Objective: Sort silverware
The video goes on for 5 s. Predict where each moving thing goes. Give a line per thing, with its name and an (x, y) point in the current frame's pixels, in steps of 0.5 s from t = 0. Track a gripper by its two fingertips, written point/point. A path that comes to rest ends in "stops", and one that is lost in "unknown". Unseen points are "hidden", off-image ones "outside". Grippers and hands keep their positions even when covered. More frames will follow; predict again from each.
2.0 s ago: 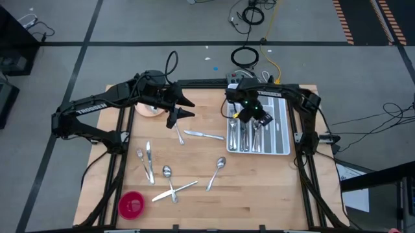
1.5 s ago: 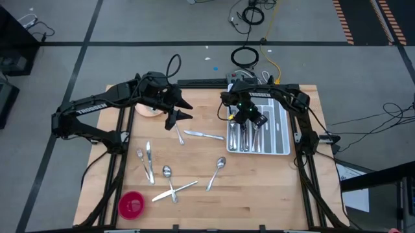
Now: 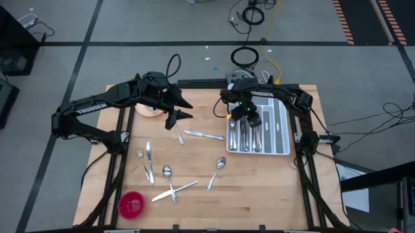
robot's left gripper: (192, 108)/(192, 116) (192, 107)/(192, 116) (192, 106)/(192, 115) (192, 106)/(192, 115) (192, 106)/(192, 115) (175, 102)/(178, 110) (167, 137)/(169, 144) (150, 156)/(157, 158) (147, 169)/(155, 169) (148, 169)/(156, 168) (153, 168)/(154, 168)
robot's right gripper: (256, 121)/(254, 116) (252, 115)/(252, 110) (246, 117)/(245, 117) (252, 122)/(252, 121) (252, 119)/(252, 119) (225, 122)/(225, 119) (237, 127)/(237, 121) stops

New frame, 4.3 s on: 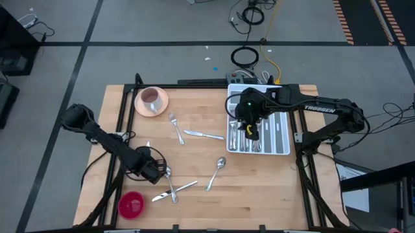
silver table knife: (150, 162) (150, 162) (153, 160) (160, 155) (161, 155) (160, 156) (166, 154) (188, 148) stops
robot's left gripper: (146, 169)/(154, 168) (151, 168)/(156, 168) (155, 166)/(157, 166) (163, 158)/(163, 158) (155, 145)/(156, 145) (152, 159)/(152, 159) (164, 159)/(164, 159) (178, 146)/(178, 146) (155, 133)/(157, 133) (145, 133)/(146, 134) (135, 132)/(137, 132)
robot's right gripper: (238, 129)/(238, 122) (238, 129)/(238, 122) (238, 127)/(238, 120) (237, 124)/(236, 117) (218, 129)/(218, 121) (216, 132)/(215, 125) (220, 134)/(219, 127) (220, 134)/(219, 127) (201, 146)/(198, 138) (186, 147)/(182, 140) (187, 151)/(182, 145)

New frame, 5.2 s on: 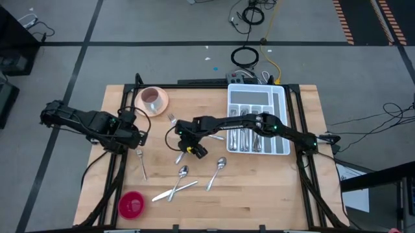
silver table knife: (204, 134) (204, 135) (205, 139) (206, 143) (206, 145) (206, 145) (206, 145) (206, 143) (205, 141) (211, 132) (221, 118)
robot's right gripper: (188, 152)/(183, 146) (190, 147)/(190, 146) (188, 151)/(188, 151) (195, 151)/(193, 149) (208, 151)/(204, 143) (210, 141)/(209, 133) (211, 150)/(210, 143) (211, 146)/(210, 146) (208, 143)/(208, 143) (206, 139)/(206, 139) (215, 117)/(215, 117)

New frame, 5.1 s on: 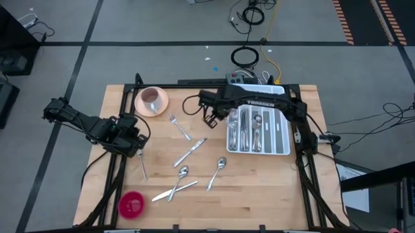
silver table knife: (223, 115) (234, 116) (243, 118) (245, 125) (245, 129) stops
robot's right gripper: (219, 114)/(219, 114) (236, 115)/(236, 115) (244, 121)/(244, 121) (245, 126)/(245, 126) (245, 133)/(245, 133) (240, 133)/(246, 133) (226, 125)/(233, 122) (198, 135)/(198, 126) (185, 148)/(182, 139) (184, 154)/(180, 146) (186, 157)/(182, 150)

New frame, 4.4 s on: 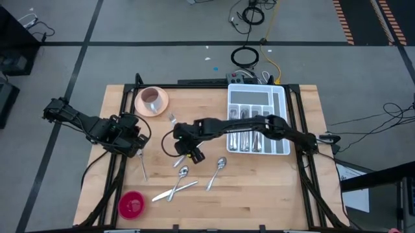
robot's right gripper: (184, 154)/(180, 145) (185, 157)/(181, 149) (190, 156)/(186, 150) (192, 154)/(192, 153) (192, 152)/(192, 152) (189, 150)/(189, 150) (197, 149)/(194, 145) (192, 152)/(188, 146) (196, 154)/(193, 148) (197, 152)/(196, 151) (194, 152)/(194, 152)

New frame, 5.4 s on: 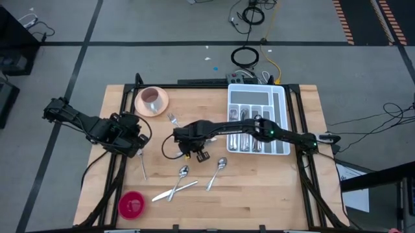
silver table knife: (196, 147) (198, 142) (211, 134) (217, 127) (242, 123) (248, 124) (246, 126) (248, 124) (245, 128) stops
robot's right gripper: (194, 148)/(194, 148) (198, 142)/(198, 142) (215, 131)/(215, 131) (218, 124)/(218, 124) (241, 123)/(241, 123) (251, 127)/(251, 127) (254, 121)/(254, 121) (249, 124)/(249, 124) (245, 130)/(245, 130) (245, 128)/(242, 127) (232, 119)/(230, 115)

